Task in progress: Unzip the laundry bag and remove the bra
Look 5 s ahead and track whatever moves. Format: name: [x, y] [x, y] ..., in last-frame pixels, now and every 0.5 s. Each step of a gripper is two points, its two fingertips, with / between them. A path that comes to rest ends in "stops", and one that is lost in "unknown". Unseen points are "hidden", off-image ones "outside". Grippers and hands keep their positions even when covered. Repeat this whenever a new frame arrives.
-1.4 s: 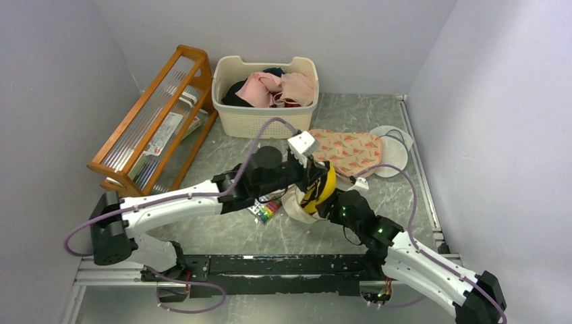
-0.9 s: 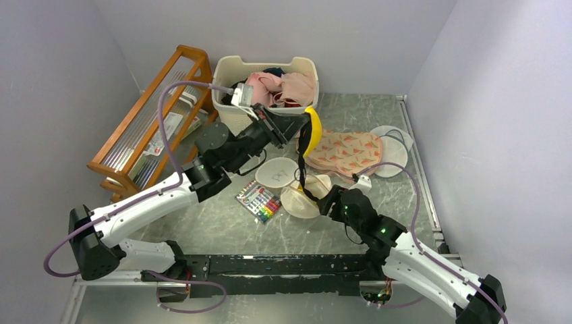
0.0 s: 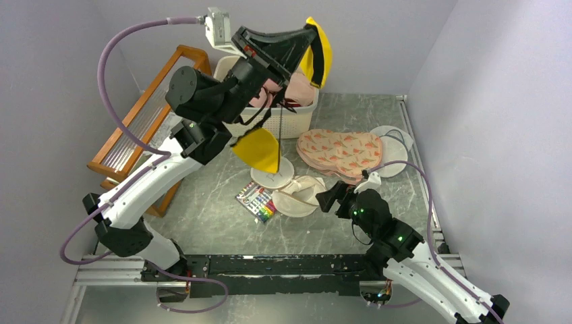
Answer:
yellow bra with black straps: [285, 100] [282, 61] [246, 49] [245, 73] [249, 84] [253, 89] stops
robot's left gripper: [314, 30]/[314, 30] outside outside [253, 51]/[253, 51] [269, 81]/[276, 86] [250, 87]/[271, 97] [183, 89]/[211, 98] [219, 135]/[239, 137] [242, 177]/[256, 170] [250, 175]/[258, 170] [261, 166]/[261, 166]
robot's right gripper: [317, 194]/[338, 198] [314, 196]/[335, 197] [314, 194]/[336, 196] [303, 188]/[326, 186] [299, 170]/[324, 169] [317, 166]/[344, 164] [343, 144]/[374, 143] [361, 141]/[394, 141] [355, 147]/[387, 146] stops

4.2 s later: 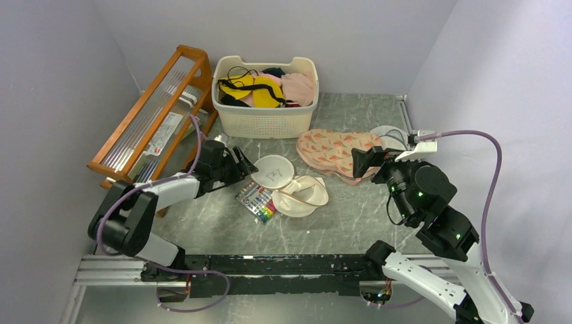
round cream mesh laundry bag: [289, 186] [290, 183] [290, 180] [301, 178] [314, 180] [321, 183] [316, 194] [314, 202] stops
robot's left gripper: [244, 177]/[257, 169] [254, 173]/[259, 171] [264, 156]/[264, 156] [291, 151]/[291, 151] [316, 153]/[316, 153] [309, 156]/[309, 156] [309, 174]/[309, 174] [314, 208]/[314, 208] [316, 222]/[314, 230] [316, 200]/[316, 227] [270, 141]/[286, 157]
robot's right gripper: [354, 148]/[386, 147] [353, 149]/[384, 148] [353, 150]/[385, 149] [353, 150]/[385, 150] [366, 150]/[397, 151] [372, 152]/[402, 153] [373, 152]/[404, 154] [374, 152]/[405, 154] [376, 154]/[407, 156] [374, 155]/[405, 157] [368, 155]/[399, 156]

